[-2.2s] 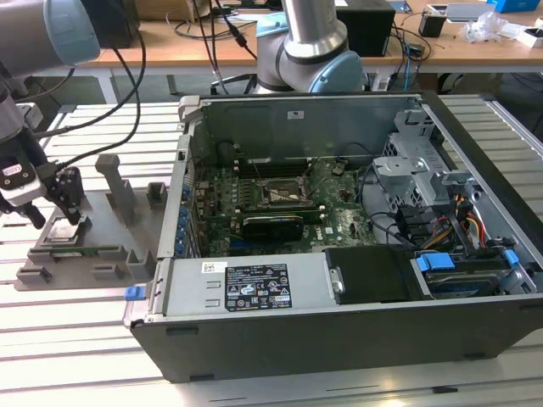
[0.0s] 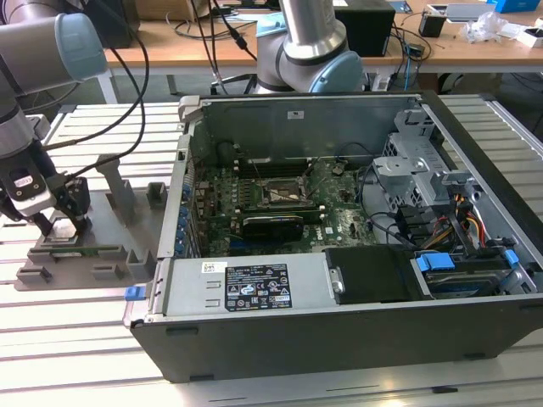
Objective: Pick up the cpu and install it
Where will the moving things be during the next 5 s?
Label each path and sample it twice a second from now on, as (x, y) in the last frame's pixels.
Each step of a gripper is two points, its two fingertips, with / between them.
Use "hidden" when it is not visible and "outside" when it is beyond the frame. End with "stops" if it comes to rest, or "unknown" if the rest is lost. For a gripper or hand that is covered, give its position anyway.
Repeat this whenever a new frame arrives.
silver square CPU: (65, 229) (65, 229) (65, 229) (65, 229) (64, 227) (62, 224) (58, 218) (54, 212) (51, 208) (48, 203) (45, 199)
gripper: (79, 235)/(48, 239) (78, 236)/(48, 239) (77, 236)/(50, 239) (77, 236)/(50, 239) (77, 235)/(49, 239) (73, 230)/(45, 233) (71, 224)/(42, 228) (68, 219)/(39, 223) (64, 214)/(34, 217) (62, 210)/(32, 213) (59, 206)/(29, 210)

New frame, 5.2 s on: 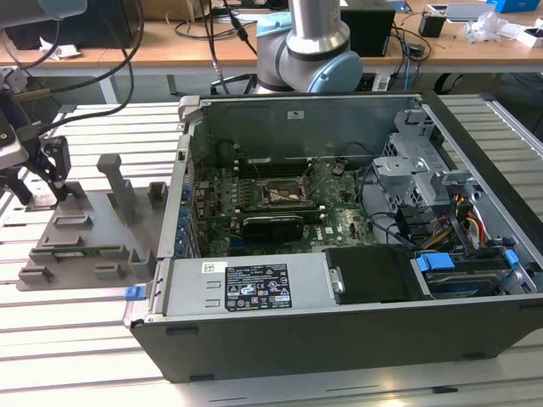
silver square CPU: (43, 198) (40, 193) (38, 189) (34, 185) (31, 181) (27, 175) (24, 171) (21, 167) (19, 163) (15, 154) (11, 145)
gripper: (59, 205)/(28, 208) (56, 201)/(25, 204) (53, 197)/(22, 200) (51, 193)/(19, 196) (48, 188)/(15, 191) (44, 181)/(10, 185) (41, 178)/(8, 181) (39, 174)/(5, 177) (36, 169)/(1, 173) (32, 163)/outside (24, 150)/outside

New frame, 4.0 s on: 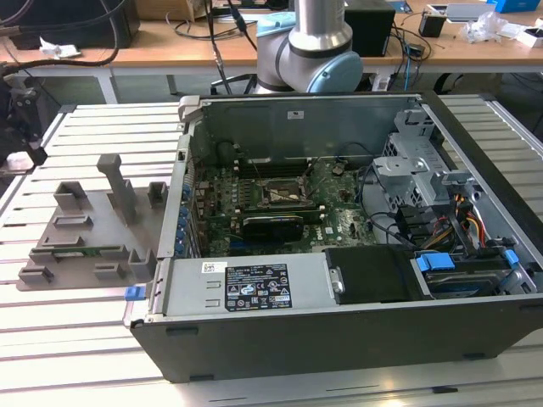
silver square CPU: (19, 163) (15, 154) (11, 145) (7, 136) (2, 127) (6, 124) (15, 123) (23, 123) (32, 122) (42, 122) (56, 122)
gripper: (36, 169)/(1, 173) (32, 163)/outside (24, 150)/outside (16, 138)/outside (12, 132)/outside (12, 132)/outside (19, 132)/outside (35, 131)/outside (51, 130)/(13, 134) (63, 130)/(26, 133) (77, 129)/(40, 133)

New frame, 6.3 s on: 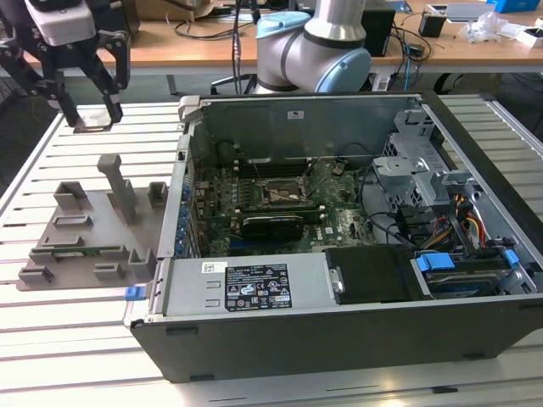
silver square CPU: (94, 120) (110, 120) (124, 119) (136, 119) (148, 118) (159, 117) (167, 116) (175, 116) (183, 115) (193, 114) (203, 112)
gripper: (115, 128)/(78, 131) (129, 127)/(92, 130) (144, 126)/(108, 129) (156, 126)/(120, 129) (170, 125)/(135, 128) (179, 124)/(144, 127) (189, 123)/(154, 127) (195, 123)/(160, 126) (201, 123)/(166, 126) (208, 122)/(174, 125) (220, 120)/(186, 123)

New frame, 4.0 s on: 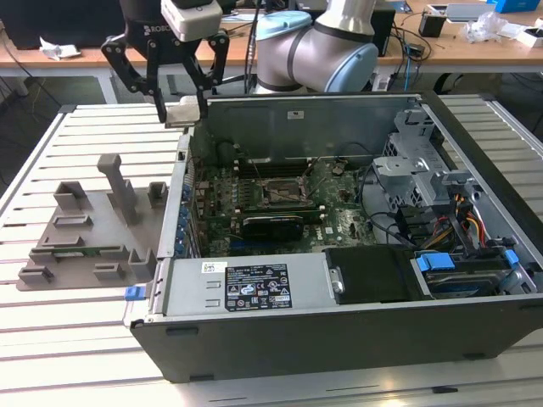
silver square CPU: (183, 115) (193, 114) (203, 112) (214, 113) (225, 116) (236, 118) (242, 121) (247, 124) (252, 127) (255, 129) (258, 132)
gripper: (201, 123)/(166, 126) (208, 122)/(174, 125) (220, 120)/(186, 123) (231, 118)/(197, 121) (243, 120)/(211, 123) (253, 124)/(221, 127) (258, 127)/(227, 129) (263, 130)/(232, 132) (267, 133)/(236, 136) (271, 136)/(240, 138) (273, 138)/(243, 141)

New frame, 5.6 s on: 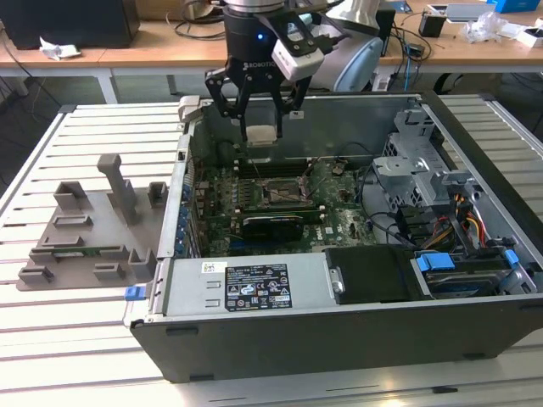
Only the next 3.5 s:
silver square CPU: (261, 135) (269, 137) (274, 138) (278, 140) (282, 143) (284, 145) (285, 147) (288, 151)
gripper: (276, 141)/(247, 144) (283, 142)/(254, 145) (289, 144)/(260, 146) (293, 145)/(265, 148) (296, 148)/(268, 151) (298, 150)/(270, 153) (299, 152)/(272, 154) (301, 154)/(274, 157)

